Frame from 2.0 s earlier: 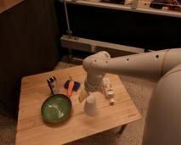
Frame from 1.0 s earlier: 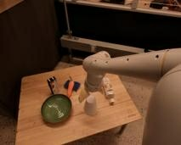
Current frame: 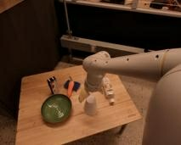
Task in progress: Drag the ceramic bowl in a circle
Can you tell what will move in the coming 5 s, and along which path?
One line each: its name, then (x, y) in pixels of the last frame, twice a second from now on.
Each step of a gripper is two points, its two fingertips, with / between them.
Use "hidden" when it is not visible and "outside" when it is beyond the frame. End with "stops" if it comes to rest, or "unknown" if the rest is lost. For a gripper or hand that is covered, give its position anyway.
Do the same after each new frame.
green ceramic bowl: (56, 109) (56, 109) (56, 109) (56, 109) (56, 109) (56, 109) (56, 109) (56, 109) (54, 111) (52, 112) (52, 110)
robot's right gripper: (80, 101)/(98, 93) (77, 98)/(95, 88) (63, 92)/(80, 83) (63, 98)/(79, 90) (61, 102)/(76, 93) (59, 104)/(73, 94) (57, 105)/(71, 96) (58, 106)/(70, 99) (63, 105)/(66, 103) (64, 104)/(65, 104) (61, 98)/(62, 97)

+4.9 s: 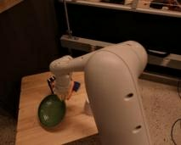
green ceramic bowl: (52, 111) (52, 104) (57, 106) (59, 110) (58, 118) (57, 126) (54, 126) (52, 116) (64, 108) (66, 114) (64, 125)
robot's right gripper: (61, 100)/(62, 99) (62, 93)/(63, 92) (67, 95)/(68, 94) (73, 97)/(74, 97) (80, 105)/(81, 105) (71, 117)/(71, 116) (61, 112)/(62, 111) (58, 103)/(59, 102) (71, 96)/(72, 95) (76, 101)/(76, 100) (72, 113)/(73, 112)

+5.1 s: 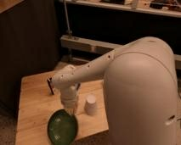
green ceramic bowl: (63, 128) (53, 126) (53, 117) (54, 106) (65, 105) (66, 116) (65, 130) (52, 131) (47, 122) (52, 110) (64, 106)
robot's right gripper: (71, 114)/(72, 113) (61, 112)/(62, 111) (57, 107)/(58, 106) (60, 95)/(61, 94) (73, 94)/(74, 93) (82, 100)/(83, 99) (72, 115)/(72, 114) (59, 116)/(60, 115) (54, 108)/(55, 107) (60, 98)/(61, 97) (73, 96)/(74, 96)

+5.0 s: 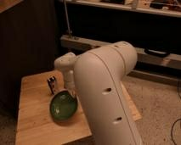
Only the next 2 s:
green ceramic bowl: (64, 106) (71, 113) (66, 125) (57, 132) (51, 131)
robot's right gripper: (73, 96)/(74, 96) (81, 101)/(82, 101) (75, 112)/(76, 111) (66, 118)/(66, 117) (57, 115)/(58, 114)

